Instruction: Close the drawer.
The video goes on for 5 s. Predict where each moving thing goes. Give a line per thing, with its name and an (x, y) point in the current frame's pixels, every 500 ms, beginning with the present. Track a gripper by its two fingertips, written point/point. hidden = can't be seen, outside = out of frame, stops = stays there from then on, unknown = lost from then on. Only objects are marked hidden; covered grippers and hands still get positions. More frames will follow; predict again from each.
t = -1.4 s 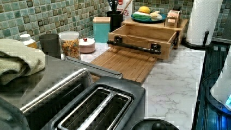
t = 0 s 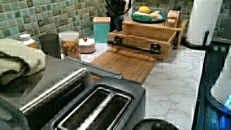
wooden drawer with black handle: (142, 41) (142, 41) (142, 41) (142, 41) (143, 41) (144, 39) (147, 37) (151, 33) stops
black robot gripper: (119, 31)/(120, 30) (120, 42)/(121, 41) (117, 46)/(118, 45) (123, 55)/(124, 54) (131, 57)/(132, 56) (133, 54)/(134, 53) (134, 51)/(135, 50) (140, 43)/(141, 42) (141, 42)/(142, 41) stops

